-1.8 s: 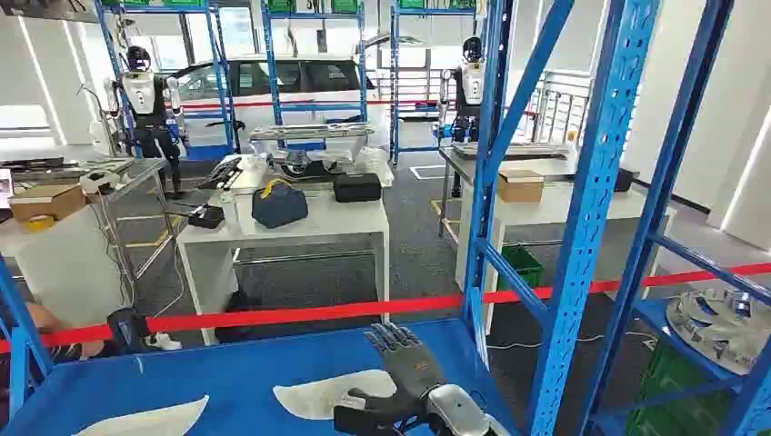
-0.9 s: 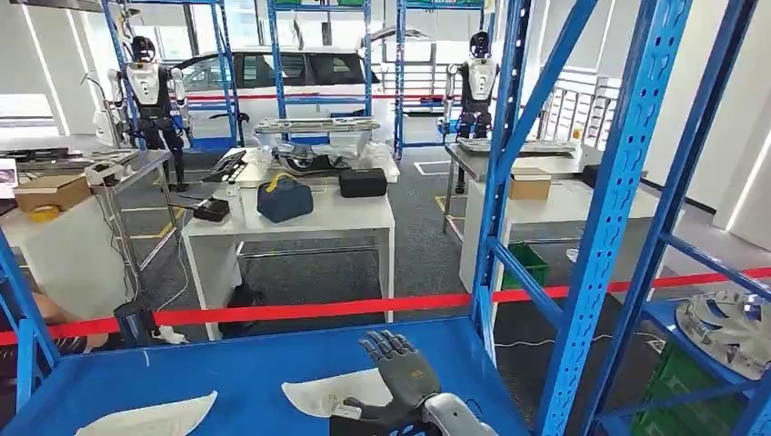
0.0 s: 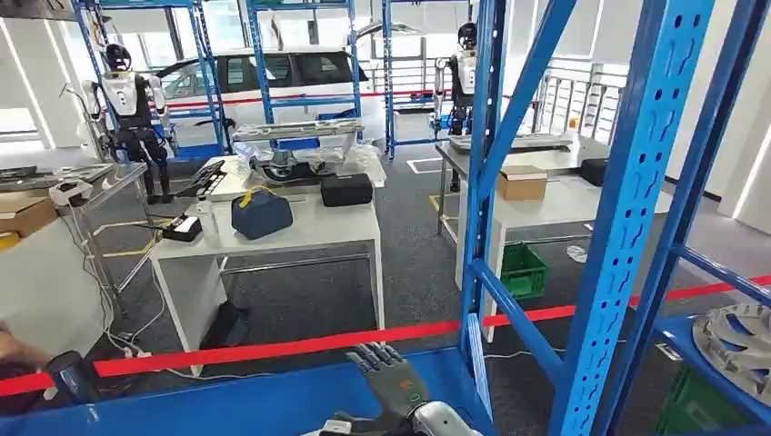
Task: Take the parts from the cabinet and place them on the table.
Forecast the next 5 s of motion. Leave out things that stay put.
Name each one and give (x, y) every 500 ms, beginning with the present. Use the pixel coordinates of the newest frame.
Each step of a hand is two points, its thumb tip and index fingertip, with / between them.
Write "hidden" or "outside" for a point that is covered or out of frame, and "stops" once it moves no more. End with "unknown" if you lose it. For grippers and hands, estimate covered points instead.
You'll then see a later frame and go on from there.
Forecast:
right robot hand: (336, 416)/(348, 354) (323, 414)/(337, 347) (299, 434)/(310, 378) outside outside outside outside outside outside outside outside

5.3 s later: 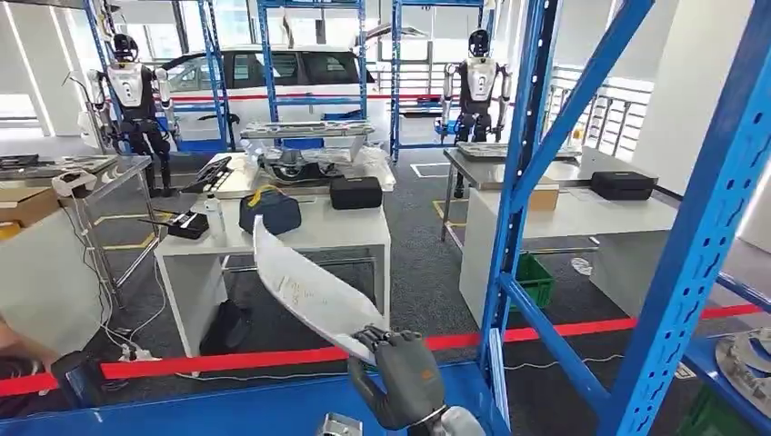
white curved plastic part: (317, 296) (320, 285) (310, 296) (293, 303) (281, 306) (278, 308) (275, 310) (270, 312) (277, 317) (289, 323) (289, 327)
right robot hand: (354, 354)/(354, 336) (360, 351)/(361, 332) (351, 363)/(351, 344) (337, 370)/(335, 351) (328, 373)/(325, 352) (325, 374)/(322, 353) (323, 375)/(320, 354) (319, 376)/(317, 355) (324, 378)/(322, 358) (333, 383)/(330, 364) (334, 388)/(330, 370)

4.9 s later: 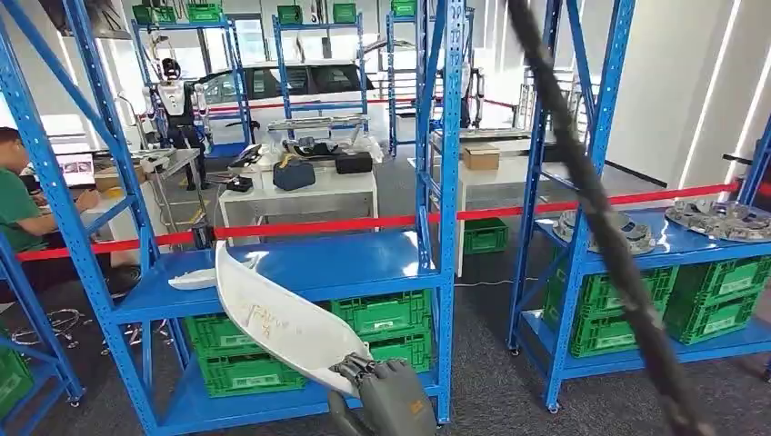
white curved plastic part: (289, 326) (287, 330) (283, 327) (279, 329) (275, 332) (271, 332) (270, 328) (271, 326) (275, 331) stops
right robot hand: (334, 387)/(330, 369) (334, 391)/(330, 373) (329, 388)/(327, 369) (326, 390)/(322, 372) (323, 393)/(319, 375) (320, 394)/(316, 376) (320, 390)/(315, 372) (320, 389)/(315, 370) (323, 393)/(318, 374) stops

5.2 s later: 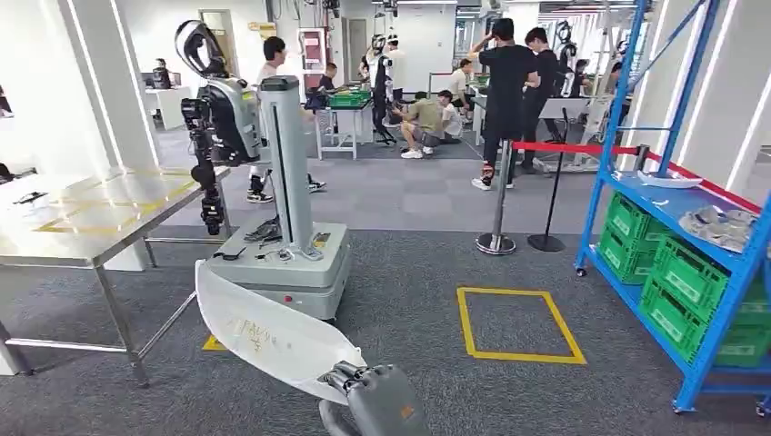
white curved plastic part: (275, 335) (272, 334) (270, 334) (276, 334) (277, 333) (287, 326) (320, 289) (371, 240) (426, 195) (431, 199) (429, 207)
right robot hand: (323, 396)/(318, 379) (321, 395)/(316, 378) (319, 394)/(314, 376) (324, 393)/(319, 374) (325, 391)/(320, 372) (334, 383)/(330, 364) (359, 351)/(360, 330) (399, 305)/(406, 283) (446, 257)/(459, 236) (447, 260)/(463, 240) (448, 266)/(462, 245)

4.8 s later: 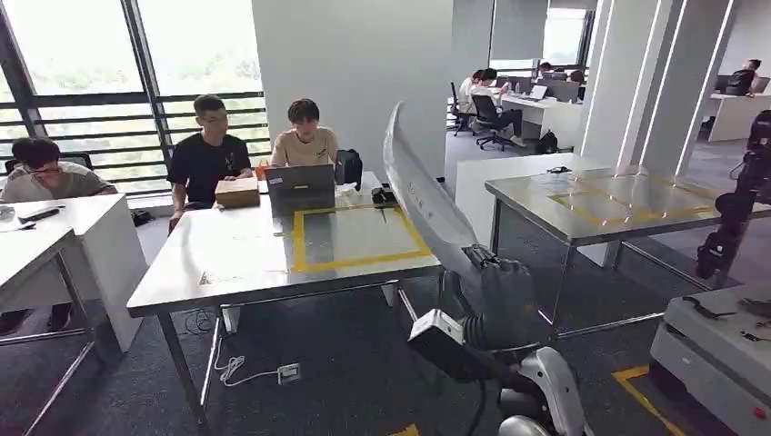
white curved plastic part: (431, 211) (426, 201) (432, 201) (438, 200) (436, 203) (437, 202) (436, 202) (433, 201) (432, 205) (432, 211) (430, 232)

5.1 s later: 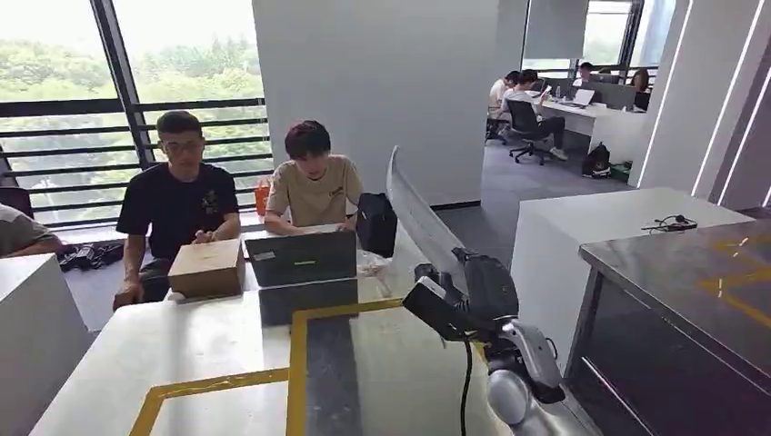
white curved plastic part: (429, 236) (419, 265) (409, 316) (398, 367) (392, 393) (394, 381) (396, 370) (394, 345) (390, 321) (385, 300) (398, 280)
right robot hand: (445, 273)/(454, 251) (432, 297)/(441, 279) (418, 329)/(427, 305) (404, 361)/(412, 330) (407, 353)/(419, 315) (435, 285)/(458, 239) (464, 216)/(497, 162) (474, 201)/(509, 145) (476, 201)/(510, 144) (476, 202)/(509, 143) (475, 208)/(507, 150)

